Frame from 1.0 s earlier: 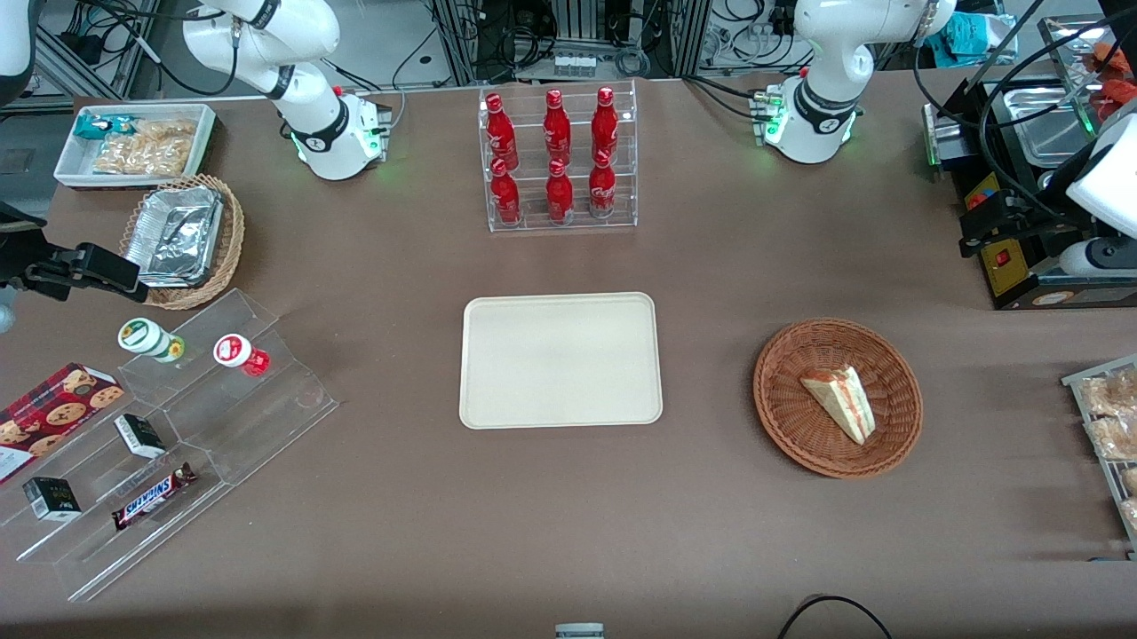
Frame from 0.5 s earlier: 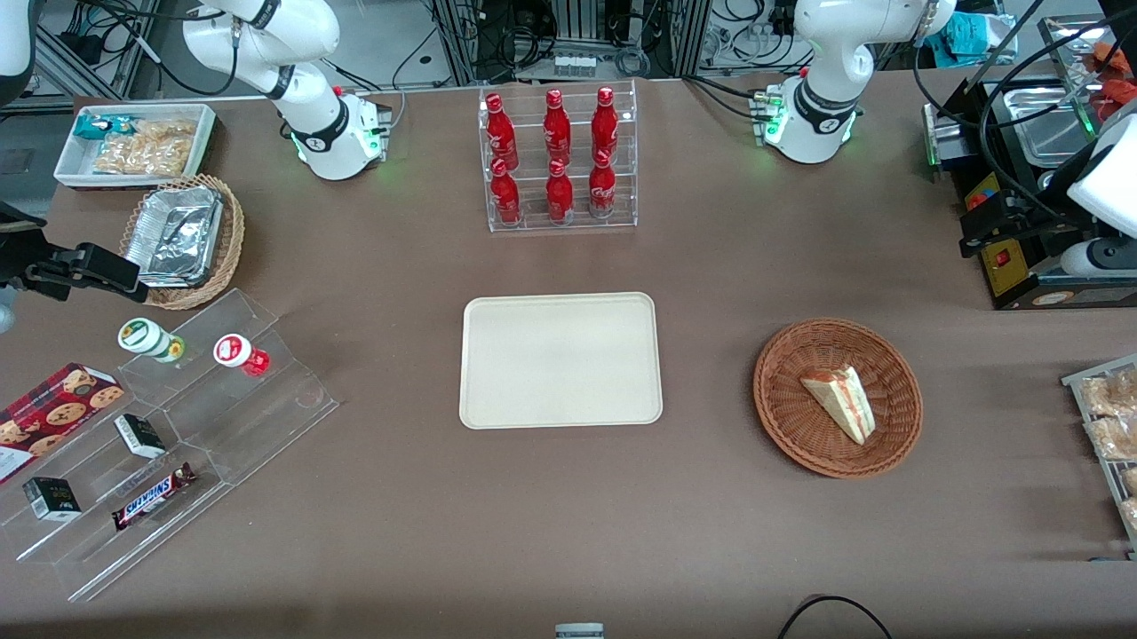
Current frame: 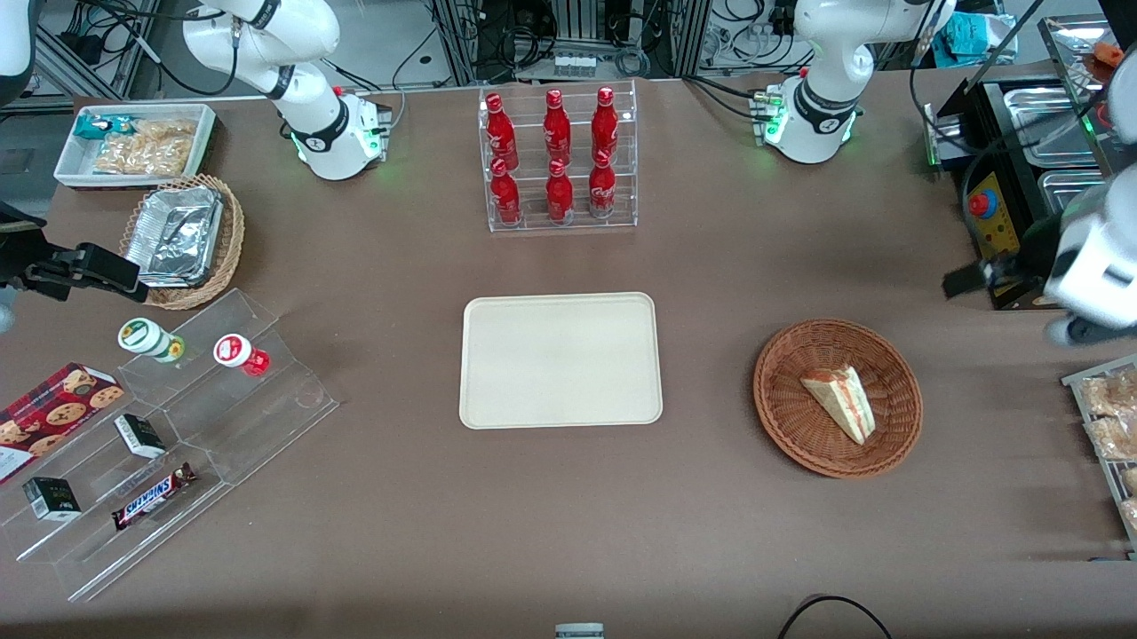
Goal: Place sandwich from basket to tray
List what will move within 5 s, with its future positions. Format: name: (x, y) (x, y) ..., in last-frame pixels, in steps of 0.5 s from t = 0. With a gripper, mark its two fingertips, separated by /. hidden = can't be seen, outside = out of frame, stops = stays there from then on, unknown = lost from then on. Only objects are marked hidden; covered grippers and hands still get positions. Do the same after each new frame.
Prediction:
triangular sandwich: (842, 401) (842, 401) (842, 401) (842, 401) (821, 403) hidden hidden hidden (570, 350) stops
gripper: (949, 290)/(1017, 274) (873, 382)/(922, 356) (837, 406)/(879, 380) (825, 402)/(860, 378) (826, 401)/(836, 394) (697, 370)/(708, 365) (599, 348)/(611, 346) (574, 334)/(585, 334) (568, 335)/(583, 335) (548, 335)/(596, 336) (656, 343)/(715, 339)

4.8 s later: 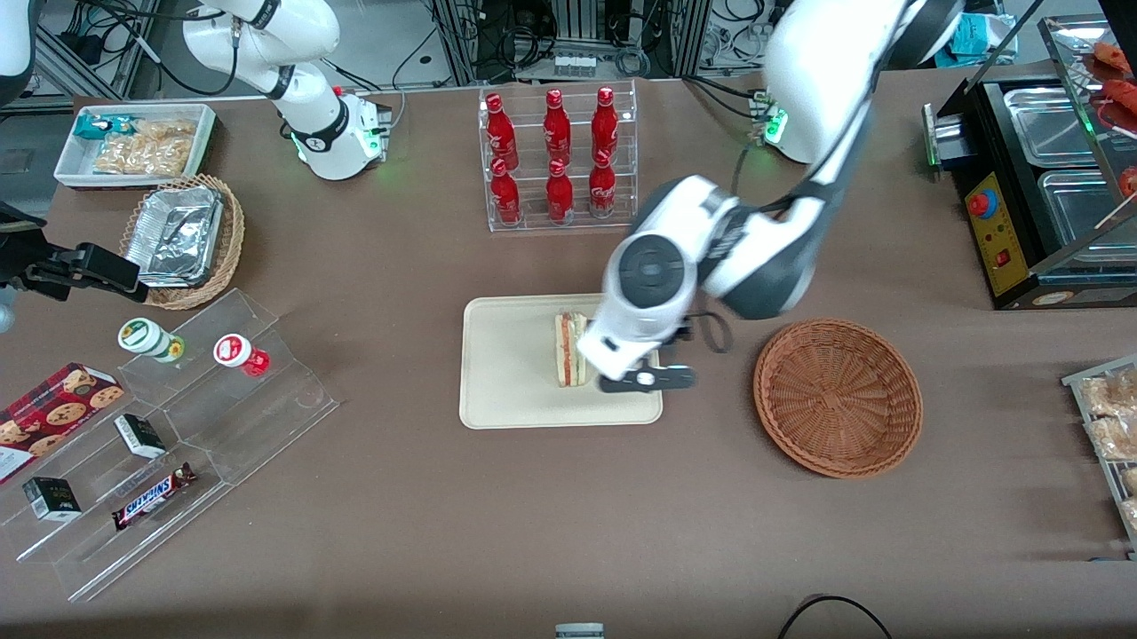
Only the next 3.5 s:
gripper: (607, 343)/(663, 339) (732, 319)/(793, 311) (861, 272)/(928, 266) (898, 261)/(968, 254) (903, 270)/(974, 263) (908, 267)/(981, 261) (913, 262)/(987, 256) (915, 253)/(992, 251)

